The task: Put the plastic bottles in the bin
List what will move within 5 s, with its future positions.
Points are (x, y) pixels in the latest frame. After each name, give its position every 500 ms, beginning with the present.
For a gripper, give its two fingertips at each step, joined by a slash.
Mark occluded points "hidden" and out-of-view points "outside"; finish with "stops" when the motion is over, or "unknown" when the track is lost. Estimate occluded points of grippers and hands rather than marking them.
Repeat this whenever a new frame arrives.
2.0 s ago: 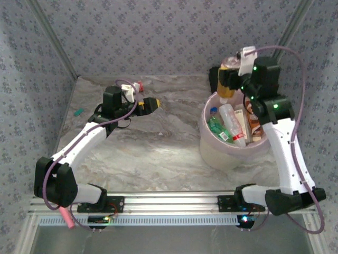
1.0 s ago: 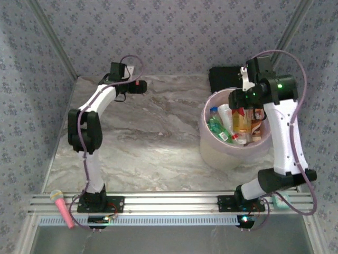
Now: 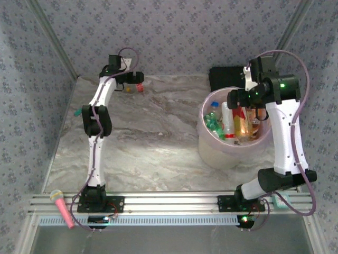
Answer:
clear bottle with red label and yellow cap: (139, 87) (139, 87) (138, 90) (149, 91) (148, 89) (147, 88) (161, 89) (166, 90) (166, 90) (167, 85) (182, 87)
robot's left gripper: (128, 78)/(141, 78) (132, 83)/(144, 83) (135, 95)/(146, 96) (142, 100)/(149, 101) (143, 98)/(147, 99) (141, 100)/(145, 100) (155, 101)/(158, 102) (161, 105)/(165, 106) (161, 104)/(164, 106) (158, 103)/(166, 107) (152, 108)/(165, 114)
robot's right gripper: (233, 103)/(255, 102) (235, 100)/(256, 100) (232, 102)/(250, 103) (230, 102)/(248, 103) (232, 104)/(250, 104) (223, 101)/(238, 101) (179, 92)/(193, 90) (165, 86)/(179, 86) (160, 83)/(172, 84) (158, 84)/(167, 85) (181, 71)/(191, 69)

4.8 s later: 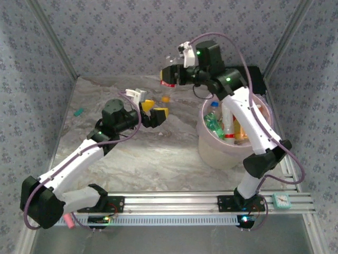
amber bottle with red and gold label: (242, 122) (242, 122) (243, 122) (244, 121) (244, 121) (243, 121) (233, 121) (221, 120) (207, 119) (191, 116) (185, 115)
clear bottle with red label and yellow cap: (169, 78) (201, 100) (226, 118) (227, 121) (228, 121) (228, 122) (219, 123) (207, 124) (194, 124) (179, 124) (173, 123)
white bin with pink liner: (234, 127) (234, 127) (234, 127) (234, 125) (234, 125) (234, 125) (225, 125) (213, 125) (200, 125) (184, 123) (178, 122)
robot's left gripper: (155, 103)/(167, 110) (148, 109)/(162, 114) (150, 111)/(163, 114) (150, 112)/(164, 114) (151, 112)/(164, 114) (151, 111)/(164, 114) (150, 109)/(164, 112) (150, 109)/(163, 111) (135, 110)/(151, 110) (123, 112)/(141, 111) (89, 121)/(109, 116)
robot's right gripper: (162, 74)/(171, 74) (216, 89)/(229, 87) (218, 115)/(230, 112) (215, 102)/(234, 98) (220, 116)/(234, 114) (232, 101)/(256, 103) (263, 102)/(279, 117) (247, 97)/(259, 109) (205, 102)/(219, 109) (194, 85)/(210, 91) (223, 101)/(242, 106)

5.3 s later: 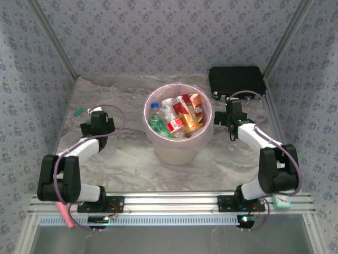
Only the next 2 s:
robot's left gripper: (88, 126)/(107, 122) (90, 122)/(108, 118) (94, 123)/(112, 121) stops
robot's right gripper: (220, 116)/(238, 117) (222, 123)/(241, 123) (228, 122)/(247, 123) stops

